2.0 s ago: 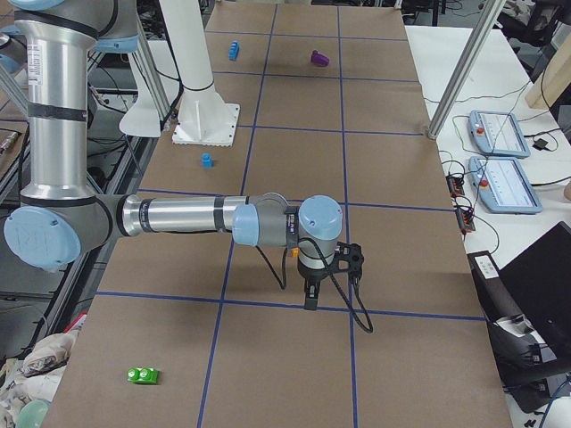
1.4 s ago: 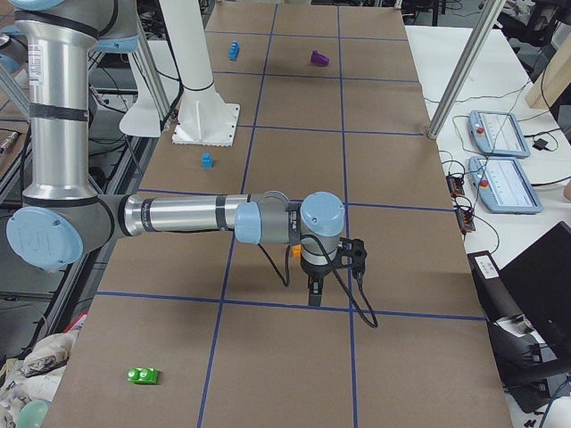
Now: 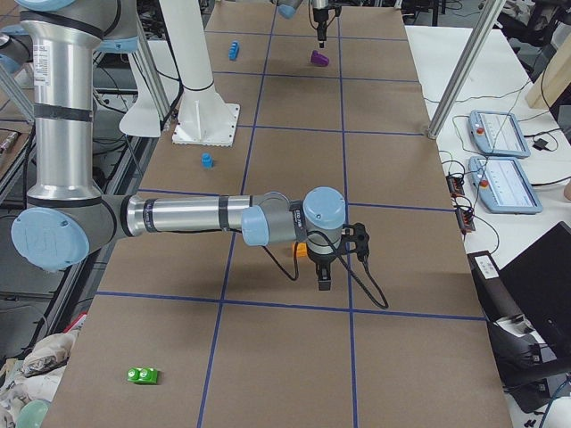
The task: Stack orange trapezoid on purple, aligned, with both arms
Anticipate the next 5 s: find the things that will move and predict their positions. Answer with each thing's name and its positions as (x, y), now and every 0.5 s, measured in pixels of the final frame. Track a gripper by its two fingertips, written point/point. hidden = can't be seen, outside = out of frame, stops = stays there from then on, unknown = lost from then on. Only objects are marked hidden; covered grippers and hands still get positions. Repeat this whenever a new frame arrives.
purple trapezoid block: (319, 59) (319, 59) (319, 59) (319, 59) (320, 59) (321, 60) (325, 58) (331, 77) (329, 92) (325, 107) (323, 120)
robot's left gripper: (323, 44)/(320, 51) (319, 50)/(316, 57) (316, 54)/(312, 62) (315, 55)/(312, 63) (315, 57)/(313, 64) (315, 60)/(314, 63) (320, 59)/(319, 62) (325, 73)/(325, 76) (322, 102)/(321, 106) (316, 113)/(316, 117) (315, 119)/(315, 124)

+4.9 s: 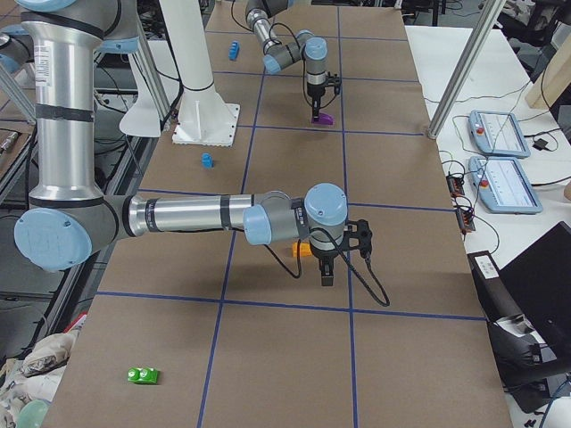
orange trapezoid block: (302, 250) (302, 250) (302, 250) (302, 250) (302, 250) (302, 250) (302, 250) (302, 250) (302, 248) (309, 234) (316, 219)
robot's left gripper: (315, 119)/(315, 123) (318, 121)/(317, 125) (323, 121)/(321, 125) (323, 118)/(320, 127) (332, 102)/(329, 113) (334, 78)/(332, 88) stops
robot's right gripper: (324, 249)/(326, 279) (325, 248)/(327, 279) (326, 248)/(328, 278) (328, 247)/(330, 277) (329, 234)/(332, 264) (317, 217)/(320, 242) (303, 234)/(307, 257) (298, 236)/(303, 259) (297, 237)/(303, 258) (296, 242)/(301, 260) (299, 241)/(301, 249)

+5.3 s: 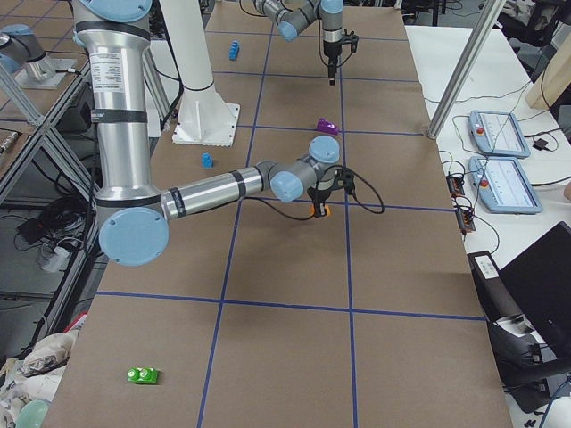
orange trapezoid block: (320, 210) (332, 169) (343, 128) (344, 111) (337, 114) (330, 116) stops
robot's left gripper: (332, 77)/(330, 87) (335, 69)/(333, 80) (338, 59)/(335, 70) stops
robot's right gripper: (313, 212)/(315, 220) (342, 142)/(343, 149) (345, 108)/(344, 114) (340, 109)/(338, 114) (333, 113)/(330, 117) (328, 114)/(324, 119) stops

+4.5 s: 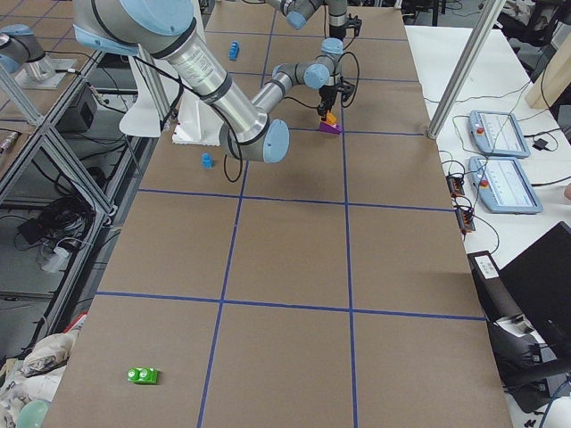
robot's left gripper: (337, 56)/(334, 67) (337, 56)/(334, 67) (337, 56)/(334, 67) (338, 56)/(335, 67) (337, 56)/(335, 68) (338, 56)/(335, 68) (338, 56)/(335, 68) (338, 56)/(335, 68) (338, 56)/(335, 68) (338, 54)/(335, 65) (341, 28)/(336, 37)
robot's right gripper: (327, 117)/(323, 121) (326, 118)/(323, 122) (326, 118)/(323, 122) (326, 117)/(323, 121) (327, 117)/(324, 122) (326, 117)/(324, 122) (326, 117)/(323, 122) (326, 118)/(324, 123) (328, 115)/(324, 124) (335, 104)/(328, 117) (342, 127)/(339, 144)

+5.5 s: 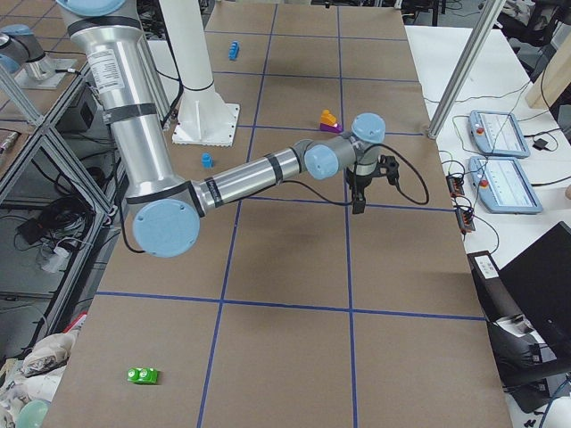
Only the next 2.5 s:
robot's left gripper: (331, 4)/(326, 12) outside/(316, 6) stops
robot's right gripper: (352, 187)/(355, 210) (335, 236)/(336, 263) (327, 251)/(324, 281) (323, 258)/(320, 289) (321, 260)/(320, 292) (319, 262)/(318, 294)

